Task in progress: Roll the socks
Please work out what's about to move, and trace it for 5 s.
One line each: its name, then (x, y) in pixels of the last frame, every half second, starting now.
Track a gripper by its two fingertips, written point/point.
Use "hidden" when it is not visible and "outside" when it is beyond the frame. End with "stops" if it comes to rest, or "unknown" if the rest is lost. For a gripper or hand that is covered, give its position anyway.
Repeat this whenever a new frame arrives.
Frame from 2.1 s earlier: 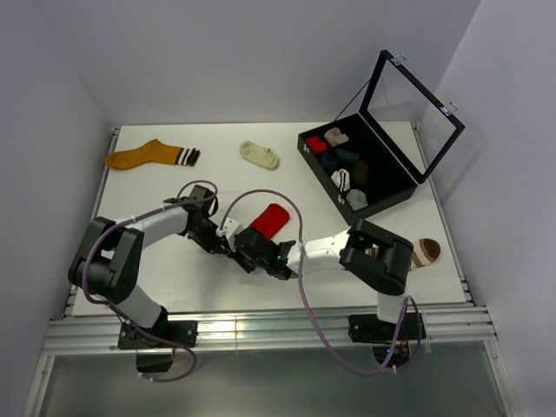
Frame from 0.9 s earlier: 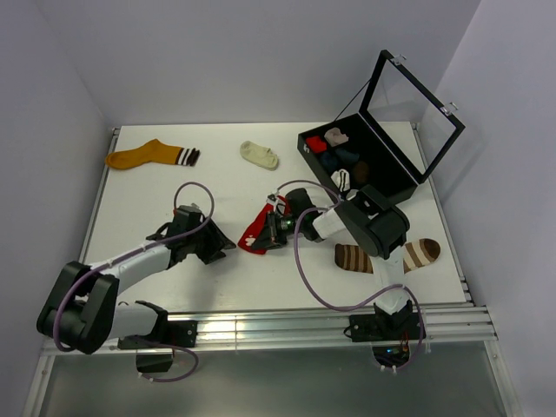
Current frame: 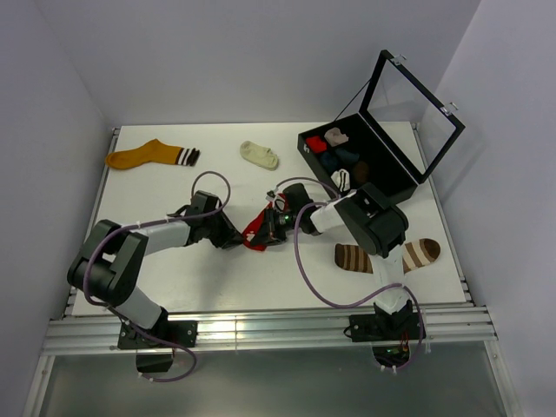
robot's left gripper: (241, 242)/(243, 239) (243, 237)/(245, 236) (244, 235)/(246, 234) (244, 234)/(246, 233) (244, 234)/(246, 233) (244, 234)/(246, 233) (244, 234)/(246, 233) (244, 234)/(246, 233) (244, 234)/(246, 233) (226, 246)/(230, 243) (216, 250)/(229, 237)
robot's right gripper: (251, 245)/(251, 245) (253, 239)/(262, 237) (251, 239)/(254, 236) (252, 243)/(256, 238) (255, 241)/(261, 236) (259, 242)/(264, 237) (256, 242)/(261, 236) (252, 240)/(258, 234) (256, 242)/(260, 237) (249, 246)/(249, 246) (247, 251)/(247, 251)

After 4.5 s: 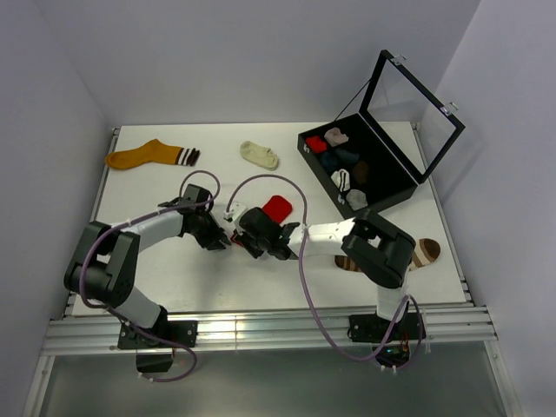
robot's left gripper: (225, 246)/(229, 243) (217, 250)/(229, 238) (227, 250)/(237, 240) (234, 245)/(243, 236) (234, 244)/(243, 235) (238, 240)/(243, 236) (240, 235)/(241, 234) (237, 234)/(238, 234) (237, 235)/(238, 234) (233, 239)/(233, 238) (226, 244)/(235, 235)
robot's right gripper: (247, 247)/(247, 247) (248, 251)/(248, 251) (249, 250)/(249, 250) (249, 250)/(249, 250) (250, 249)/(250, 249) (250, 249)/(250, 249) (252, 243)/(259, 242) (244, 246)/(252, 238) (241, 249)/(247, 242) (246, 247)/(246, 247) (247, 248)/(247, 248)

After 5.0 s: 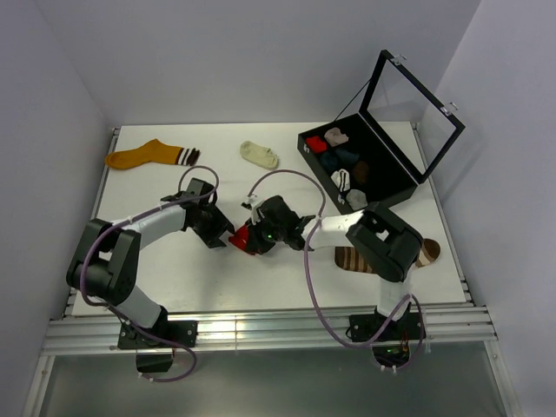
red sock: (255, 228) (260, 227) (261, 226) (264, 225) (265, 222) (265, 221) (262, 218) (262, 218) (262, 219) (257, 224) (255, 228)
robot's left gripper: (225, 244)/(235, 234) (227, 239)/(238, 228) (232, 244)/(242, 235) (242, 237)/(246, 233) (243, 234)/(246, 231) (241, 233)/(245, 231) (240, 232)/(244, 230) (240, 232)/(244, 230) (240, 232)/(244, 230) (221, 221)/(238, 211) (215, 238)/(230, 225)
robot's right gripper: (247, 248)/(247, 248) (253, 247)/(253, 247) (256, 245)/(256, 245) (255, 245)/(257, 245) (260, 237)/(268, 235) (248, 239)/(255, 232) (249, 243)/(255, 236) (248, 239)/(256, 231) (251, 241)/(255, 236) (248, 239)/(248, 239) (248, 242)/(248, 242)

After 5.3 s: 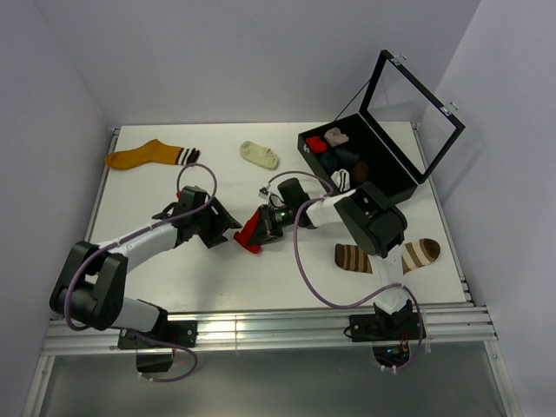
robot's left gripper: (227, 239)/(240, 226) (239, 240)/(244, 236) (241, 235)/(244, 233) (240, 234)/(243, 233) (240, 233)/(243, 231) (222, 225)/(239, 212) (221, 239)/(236, 226) (230, 244)/(239, 237) (234, 240)/(240, 235) (236, 235)/(242, 231) (236, 233)/(243, 229)
robot's right gripper: (248, 245)/(248, 245) (249, 244)/(249, 244) (252, 235)/(259, 233) (242, 248)/(251, 240) (249, 240)/(249, 240) (247, 241)/(247, 241) (247, 245)/(247, 245) (247, 245)/(247, 245) (248, 243)/(255, 240) (242, 248)/(251, 238) (249, 240)/(250, 239)

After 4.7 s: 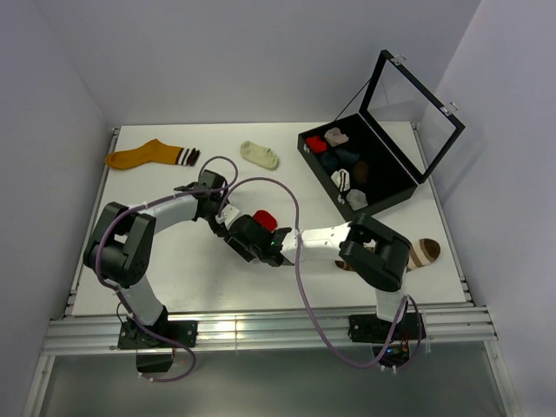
red sock: (257, 227) (255, 226) (249, 232) (248, 231) (250, 232) (252, 231) (253, 229) (248, 230) (244, 232) stops
robot's left gripper: (236, 235)/(242, 231) (231, 232)/(243, 225) (212, 217)/(225, 205) (227, 239)/(238, 229) (234, 235)/(240, 231) (236, 232)/(242, 229) (237, 233)/(243, 229) (222, 230)/(237, 218) (220, 235)/(234, 222) (231, 236)/(238, 229) (234, 233)/(239, 228)
robot's right gripper: (244, 247)/(252, 237) (249, 240)/(249, 240) (247, 244)/(248, 243) (245, 243)/(246, 243) (244, 242)/(249, 241) (242, 239)/(252, 231) (247, 243)/(252, 238) (247, 238)/(247, 238) (247, 240)/(247, 240) (246, 241)/(246, 241) (242, 230)/(253, 224)

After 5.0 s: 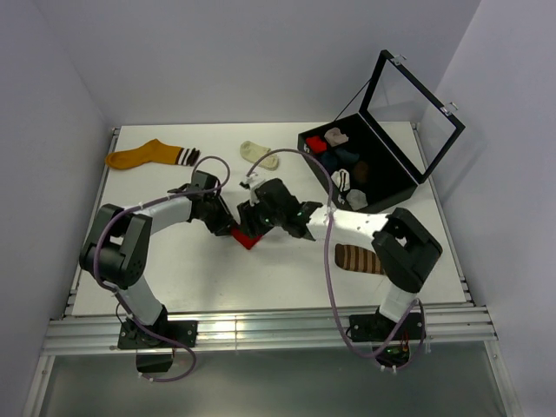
robot's left gripper: (234, 233)/(239, 228) (235, 232)/(241, 228) (229, 231)/(242, 222) (220, 229)/(231, 218) (231, 236)/(237, 230) (234, 232)/(240, 227) (234, 232)/(241, 227) (229, 231)/(242, 223) (222, 226)/(234, 215) (228, 234)/(239, 224) (230, 236)/(239, 228)
robot's right gripper: (241, 231)/(251, 223) (242, 247)/(251, 237) (245, 242)/(246, 240) (244, 244)/(245, 243) (243, 245)/(244, 245) (246, 236)/(256, 229) (240, 243)/(248, 234) (244, 234)/(244, 234) (245, 237)/(245, 237) stops

